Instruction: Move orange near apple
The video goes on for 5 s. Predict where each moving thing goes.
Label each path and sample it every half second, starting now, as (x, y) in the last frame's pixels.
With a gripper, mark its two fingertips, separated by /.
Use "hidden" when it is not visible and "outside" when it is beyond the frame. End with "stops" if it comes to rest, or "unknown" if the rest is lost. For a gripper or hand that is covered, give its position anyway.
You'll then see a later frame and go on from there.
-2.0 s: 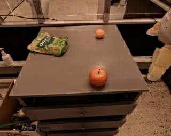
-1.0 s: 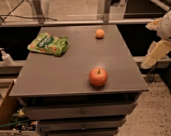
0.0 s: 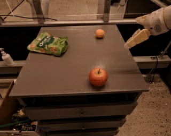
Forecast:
robot gripper: (126, 47)/(136, 19) (122, 49)/(133, 22) (117, 50)/(130, 25) (110, 50)/(126, 27) (104, 46)/(121, 29) (100, 42)/(116, 29) (97, 41)/(112, 28) (95, 40)/(110, 27) (94, 41)/(109, 26) (94, 40)/(107, 27) (95, 38)/(102, 29)

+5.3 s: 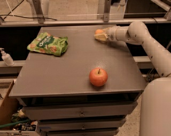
orange: (99, 33) (103, 37) (107, 40) (111, 44) (114, 51) (116, 58) (114, 65) (112, 71) (110, 73) (109, 73) (111, 74)
red apple: (98, 77) (98, 77) (98, 77) (98, 77) (98, 77) (98, 77) (98, 77) (96, 78) (94, 78) stops
robot gripper: (95, 37)/(99, 31) (99, 40)/(103, 34) (103, 43)/(106, 37) (106, 48)/(110, 41) (110, 55)/(112, 47) (113, 63)/(113, 54) (112, 71)/(111, 61) (109, 78)/(108, 66) (107, 80)/(106, 67) (106, 80)/(105, 67) (108, 81)/(107, 67)

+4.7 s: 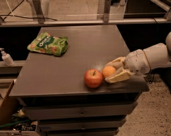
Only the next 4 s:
orange: (109, 73) (112, 74) (113, 76) (112, 78) (112, 78) (112, 79) (113, 79) (114, 79) (115, 79)
robot gripper: (106, 79)/(105, 66) (109, 81)/(108, 68) (110, 84)/(109, 70) (109, 86)/(108, 72) (109, 86)/(108, 73) (109, 87)/(108, 73) (114, 95)/(107, 72) (120, 93)/(113, 64) (125, 92)/(119, 57)

